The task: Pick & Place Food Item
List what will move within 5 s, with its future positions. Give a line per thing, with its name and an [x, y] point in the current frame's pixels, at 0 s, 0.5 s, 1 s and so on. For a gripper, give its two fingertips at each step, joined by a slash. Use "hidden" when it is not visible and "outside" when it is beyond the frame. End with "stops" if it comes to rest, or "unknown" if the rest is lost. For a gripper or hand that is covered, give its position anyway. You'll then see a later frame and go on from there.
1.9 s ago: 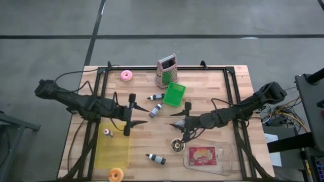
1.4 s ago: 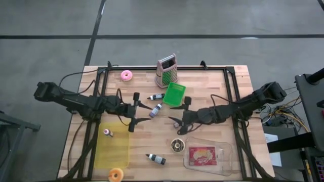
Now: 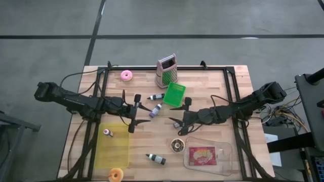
robot's left gripper: [153, 112]/[151, 121] [152, 112]/[151, 121] [155, 109]/[154, 117] [151, 98]/[150, 107] [140, 94]/[141, 102] [136, 98]/[137, 106] [136, 102]/[135, 110] [135, 102]/[135, 110] stops
robot's right gripper: [169, 117]/[170, 110] [169, 116]/[170, 109] [167, 109]/[169, 102] [168, 109]/[169, 102] [169, 109]/[170, 102] [168, 109]/[170, 103] [168, 112]/[169, 105] [168, 113]/[168, 106] [169, 116]/[168, 109] [184, 110]/[184, 103] [182, 115]/[182, 108]

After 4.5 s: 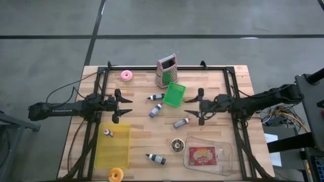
red food coloring bottle: [181, 123] [181, 123] [181, 123] [181, 123] [181, 123] [181, 123] [181, 123] [181, 123] [180, 122] [178, 121] [171, 116]
robot's right gripper: [184, 110]/[184, 103] [182, 115]/[182, 108] [187, 118]/[187, 112] [188, 119]/[187, 113] [188, 121]/[187, 115] [188, 122]/[187, 116] [187, 123]/[186, 118] [186, 123]/[184, 118] [187, 123]/[185, 118] [185, 120]/[184, 117] [178, 116]/[177, 113]

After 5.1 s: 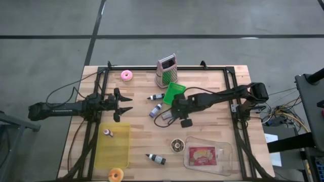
red food coloring bottle: [170, 115] [164, 107] [162, 107] [160, 108] [159, 108] [159, 108] [158, 109] [157, 108] [156, 106] [154, 105] [151, 106]
robot's left gripper: [133, 100]/[133, 108] [132, 100]/[132, 107] [137, 101]/[137, 107] [147, 104]/[146, 111] [152, 105]/[151, 111] [155, 107]/[155, 113] [154, 104]/[154, 110] [154, 105]/[153, 111] [154, 106]/[154, 112] stops
robot's right gripper: [176, 114]/[175, 111] [171, 105]/[170, 102] [168, 103]/[167, 100] [167, 103]/[166, 100] [166, 104]/[165, 101] [166, 103]/[164, 101] [164, 104]/[163, 101] [164, 104]/[162, 101] [160, 102]/[159, 100] stops

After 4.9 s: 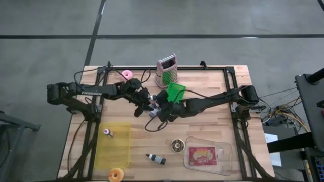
red food coloring bottle: [153, 106] [144, 103] [136, 101] [131, 102] [129, 108] [127, 115] [125, 122] [121, 125] [113, 132] [115, 133] [119, 132]
robot's left gripper: [154, 108]/[154, 111] [149, 102]/[148, 105] [138, 98]/[138, 101] [133, 101]/[133, 104] [132, 107]/[132, 110] [129, 115]/[129, 118] [128, 121]/[128, 124] [125, 126]/[124, 129] [117, 134]/[115, 137] [113, 138]/[111, 142] [121, 139]/[119, 142]
robot's right gripper: [158, 103]/[157, 101] [155, 110]/[153, 101] [153, 120]/[150, 111] [162, 118]/[161, 108] [171, 120]/[171, 110] [179, 124]/[179, 115] [198, 121]/[196, 113] stops

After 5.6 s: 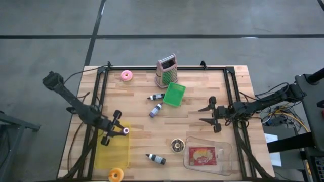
red food coloring bottle: [125, 131] [122, 131] [120, 131] [117, 134] [114, 142] [113, 148] [115, 158] stops
robot's left gripper: [127, 132]/[126, 135] [129, 132]/[127, 135] [123, 126]/[122, 129] [119, 134]/[118, 137] [112, 143]/[111, 146] [112, 148]/[111, 150] [114, 147]/[111, 154] [130, 130]/[127, 139] [129, 119]/[128, 128] [123, 108]/[123, 117] [121, 103]/[123, 112]
robot's right gripper: [198, 119]/[197, 112] [198, 119]/[197, 112] [198, 119]/[197, 111] [198, 119]/[197, 111] [198, 119]/[197, 111] [198, 118]/[197, 111] [198, 118]/[197, 111] [197, 118]/[197, 110] [183, 119]/[183, 111] [168, 117]/[167, 110] [162, 116]/[160, 110]

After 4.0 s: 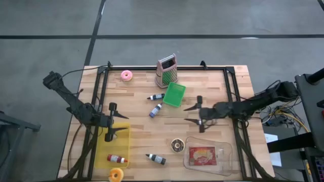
purple food coloring bottle: [155, 111] [155, 111] [155, 111] [155, 111] [155, 111] [155, 111] [153, 110] [150, 115] [148, 112] [144, 106] [142, 107]
robot's left gripper: [129, 119]/[128, 128] [123, 108]/[123, 117] [121, 103]/[123, 112] [121, 102]/[123, 110] [122, 102]/[124, 110] [122, 102]/[123, 110] [121, 102]/[123, 110] [121, 102]/[123, 110] [120, 104]/[120, 112] [121, 106]/[121, 113] [122, 104]/[122, 110]
robot's right gripper: [183, 119]/[183, 111] [168, 117]/[167, 110] [162, 116]/[160, 110] [159, 115]/[157, 109] [159, 113]/[157, 108] [159, 112]/[157, 106] [159, 113]/[157, 108] [156, 114]/[154, 110] [154, 110]/[152, 106] [148, 101]/[145, 99] [144, 101]/[142, 99]

